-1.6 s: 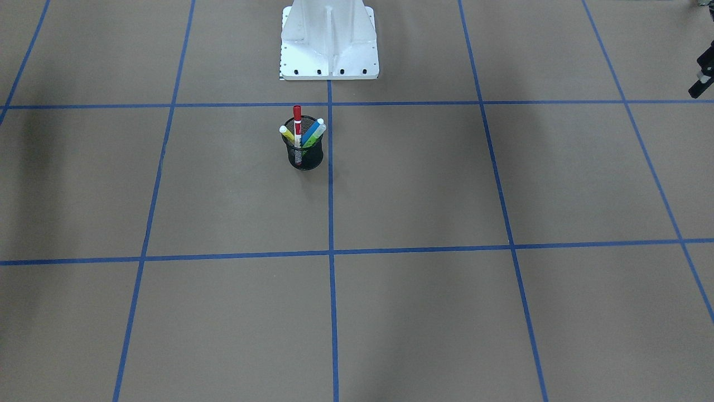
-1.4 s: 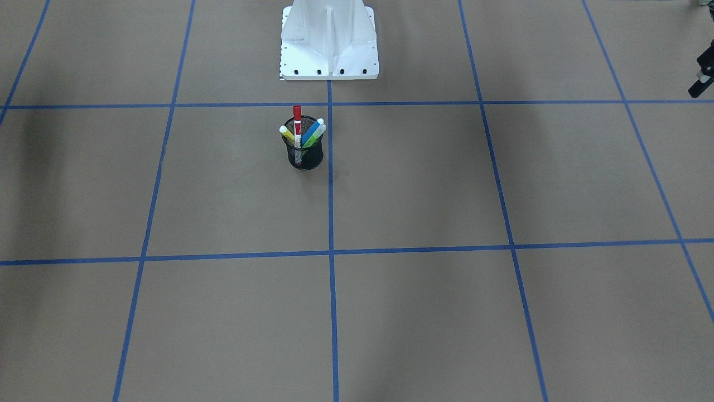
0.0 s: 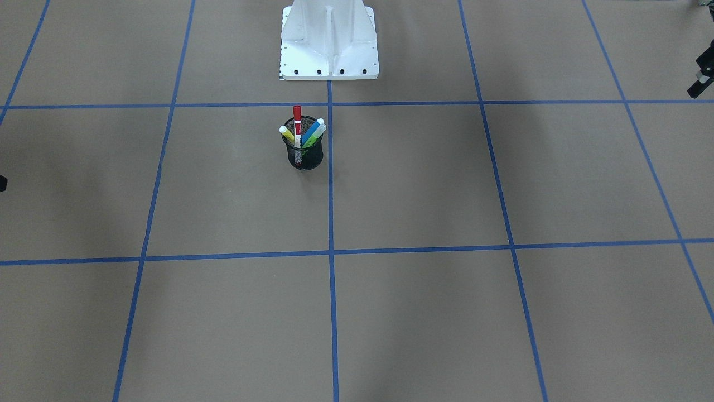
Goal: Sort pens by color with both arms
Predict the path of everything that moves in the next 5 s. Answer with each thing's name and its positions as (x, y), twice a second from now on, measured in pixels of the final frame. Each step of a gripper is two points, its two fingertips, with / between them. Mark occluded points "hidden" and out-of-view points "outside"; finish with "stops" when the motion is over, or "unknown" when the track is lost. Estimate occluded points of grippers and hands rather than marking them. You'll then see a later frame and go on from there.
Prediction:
robot's left gripper: outside/(692, 96) outside/(691, 97) outside/(689, 99) outside/(676, 107) outside/(670, 109) stops
robot's right gripper: (2, 187)/outside (104, 167)/(47, 186) (188, 126)/(135, 139) (228, 107)/(176, 112) (254, 89)/(201, 89) (285, 91)/(236, 91) (295, 97)/(249, 103) (307, 95)/(266, 110) (329, 115)/(292, 134) (331, 119)/(294, 138) (333, 112)/(297, 129)

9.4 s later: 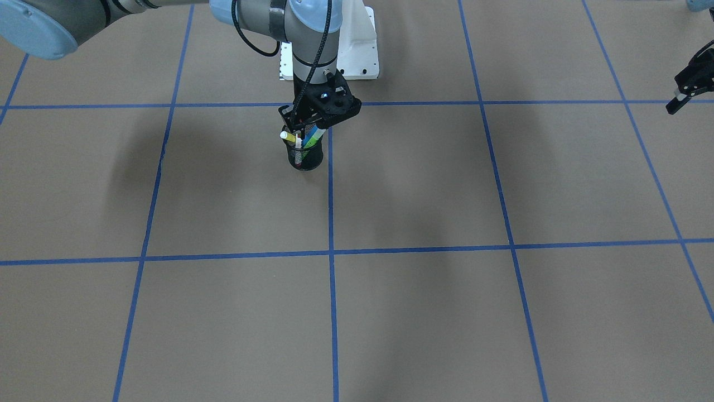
robot's right gripper: (324, 127)/(302, 137) (322, 129)/(303, 137) (320, 129)/(302, 137) (318, 129)/(301, 136) (314, 128)/(300, 134) (313, 127)/(303, 132) (312, 128)/(304, 131) (311, 125)/(304, 128) (308, 124)/(301, 127) (307, 123)/(299, 126) (302, 113)/(294, 116)

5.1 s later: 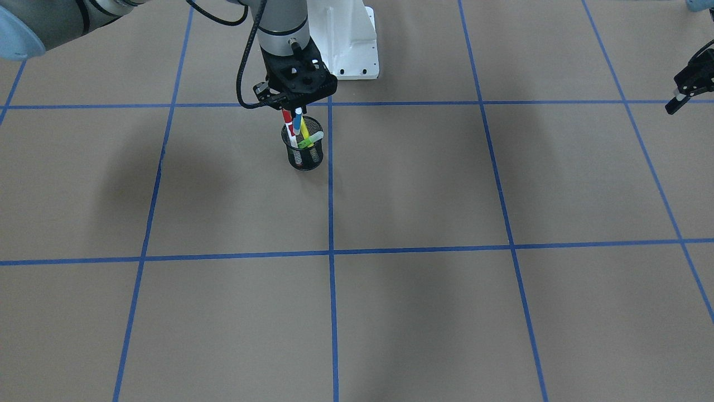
blue pen: (297, 125) (284, 132) (273, 164) (262, 215) (252, 266) (254, 276) (256, 272) (261, 265) (278, 249) stops
robot's left gripper: outside/(670, 112) outside/(670, 112) outside/(670, 111) outside/(669, 111) outside/(668, 111) (713, 126)/(668, 111) (713, 125)/(668, 111) (713, 125)/(668, 110) (713, 126)/(668, 111) (690, 132)/(644, 119) (598, 131)/(555, 123)
robot's right gripper: (301, 109)/(293, 112) (291, 113)/(282, 117) (275, 151)/(265, 154) (272, 217)/(261, 221) (254, 262)/(243, 266) (254, 263)/(244, 267) (258, 258)/(248, 261) (262, 253)/(244, 259) (275, 239)/(231, 254) (245, 211)/(194, 228) (230, 198)/(180, 215)

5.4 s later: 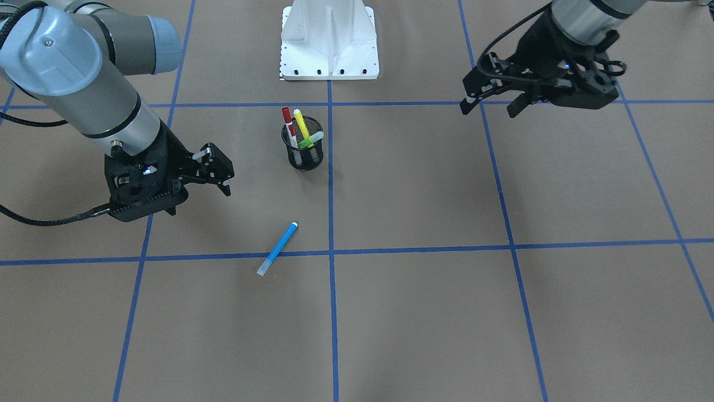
robot's left gripper: (509, 114)/(466, 110) (424, 101)/(376, 102) (353, 100)/(306, 103) (317, 110)/(275, 116) (302, 115)/(266, 125) (297, 103)/(265, 114) (296, 103)/(267, 113) (295, 108)/(267, 117) (293, 109)/(269, 116) stops

